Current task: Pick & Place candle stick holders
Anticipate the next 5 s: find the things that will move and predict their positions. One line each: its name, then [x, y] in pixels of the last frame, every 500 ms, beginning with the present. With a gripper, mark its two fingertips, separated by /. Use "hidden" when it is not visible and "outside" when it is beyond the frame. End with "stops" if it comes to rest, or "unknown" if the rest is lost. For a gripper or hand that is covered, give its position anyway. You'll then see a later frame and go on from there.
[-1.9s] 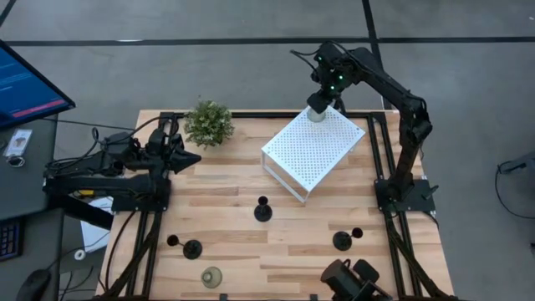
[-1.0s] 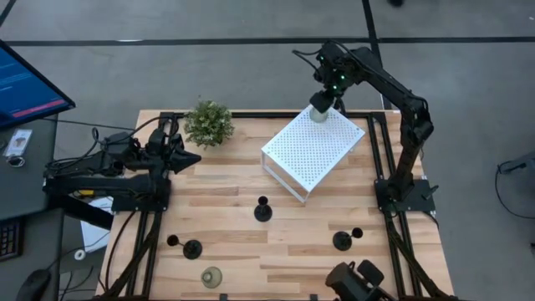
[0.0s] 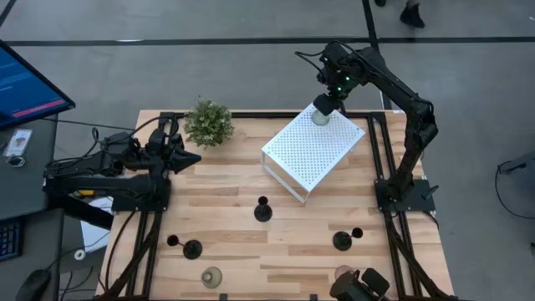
robot's left gripper: [206, 159]/[205, 159] [206, 159]/[205, 159] [206, 159]/[205, 159] [206, 159]/[205, 159] [205, 160]/[205, 160] [205, 159]/[205, 160] [206, 159]/[205, 160] [206, 159]/[206, 160] [212, 161]/[212, 161] [209, 174]/[209, 175] [203, 185]/[203, 185]
robot's right gripper: [323, 106]/[331, 99] [323, 106]/[330, 98] [322, 99]/[329, 92] [322, 85]/[329, 77] [339, 91]/[345, 82] [355, 138]/[355, 130] [345, 202]/[343, 192] [356, 252]/[350, 239] [357, 266]/[351, 252] [324, 266]/[321, 255] [296, 266]/[296, 264]

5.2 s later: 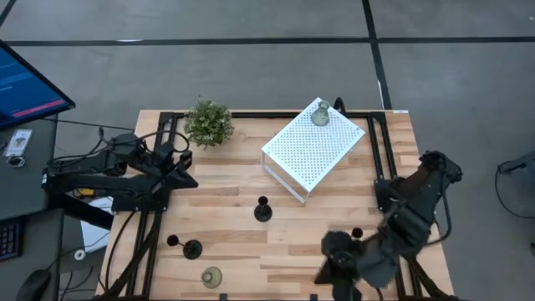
robot's right gripper: [317, 285]/[317, 284] [377, 299]/[378, 298] [372, 281]/[384, 275] [368, 294]/[381, 287] [363, 296]/[376, 289] [359, 278]/[372, 271] [352, 280]/[364, 273] [348, 281]/[359, 274] [349, 279]/[359, 274] [349, 279]/[359, 273] [344, 280]/[352, 276]

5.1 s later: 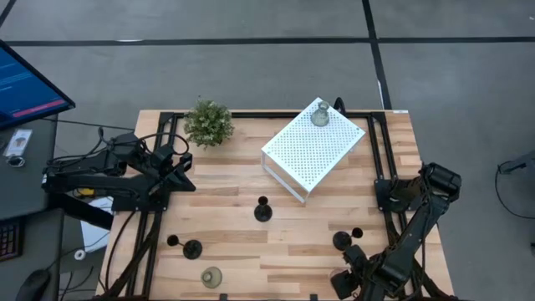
pink glass candlestick holder: [341, 278] [338, 277] [337, 279] [329, 251] [321, 223] [327, 181] [343, 131] [345, 122] [342, 126] [339, 127] [334, 126]
robot's right gripper: [345, 280]/[352, 276] [344, 275]/[346, 274] [337, 282]/[338, 281] [312, 271]/[313, 270] [315, 234]/[315, 233] [343, 167]/[344, 166] [357, 115]/[359, 114] [349, 119]/[350, 119] [346, 122]/[347, 122] [342, 121]/[343, 121] [338, 120]/[339, 120]

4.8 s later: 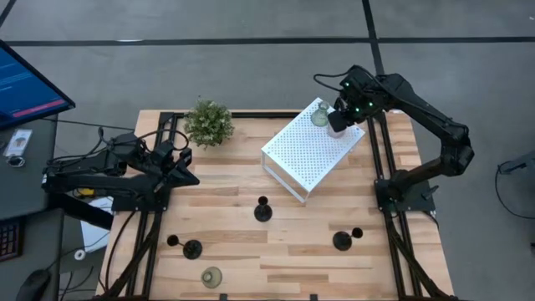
robot's left gripper: [203, 183]/[203, 183] [204, 182]/[203, 183] [204, 182]/[203, 182] [204, 182]/[203, 182] [204, 182]/[203, 182] [204, 182]/[203, 182] [204, 182]/[203, 182] [204, 182]/[203, 182] [204, 182]/[203, 183] [204, 182]/[203, 182] [192, 176]/[192, 176]
robot's right gripper: [342, 122]/[343, 121] [332, 122]/[333, 122] [342, 119]/[343, 119] [340, 120]/[341, 120] [338, 120]/[340, 119] [337, 120]/[340, 119] [335, 119]/[339, 117] [333, 120]/[341, 116] [333, 111]/[341, 107] [341, 109]/[347, 105] [347, 152]/[348, 146]

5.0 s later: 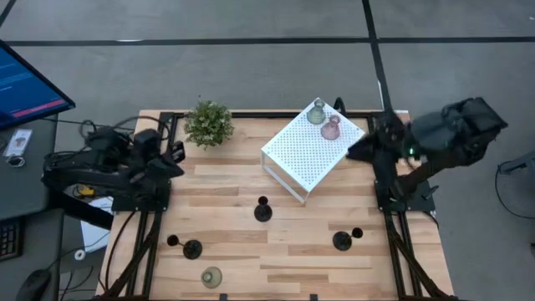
robot's left gripper: [192, 176]/[191, 176] [206, 210]/[206, 210] [216, 246]/[216, 246] [216, 257]/[213, 262] [214, 264]/[210, 273] [211, 263]/[207, 272] [210, 270]/[206, 279] stops
robot's right gripper: [346, 156]/[348, 150] [349, 204]/[349, 195] [352, 205]/[352, 196] [352, 209]/[352, 200] [355, 220]/[355, 211] [356, 221]/[355, 212] [356, 222]/[356, 213] [362, 230]/[361, 220] stops

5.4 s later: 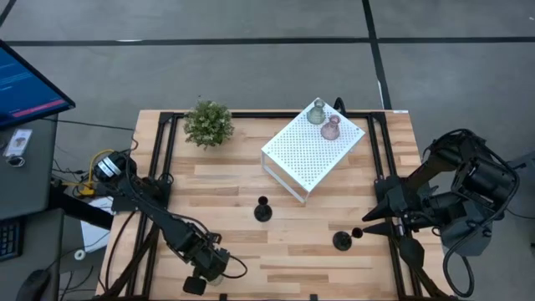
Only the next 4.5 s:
green glass candlestick holder: [212, 275] [228, 259] [248, 224] [268, 185] [288, 145] [288, 149] [284, 146] [285, 147] [285, 148] [282, 153]
robot's left gripper: [214, 271]/[213, 273] [225, 254]/[225, 255] [229, 223]/[229, 225] [249, 143]/[249, 145] [278, 141]/[279, 142] [279, 144]/[280, 145] [277, 141]/[278, 142] [278, 141]/[279, 142] [278, 140]/[280, 142] [283, 134]/[285, 137]
robot's right gripper: [364, 230]/[363, 221] [364, 230]/[363, 220] [364, 230]/[363, 220] [362, 223]/[362, 214] [362, 222]/[362, 213] [362, 222]/[361, 212] [355, 213]/[355, 204] stops

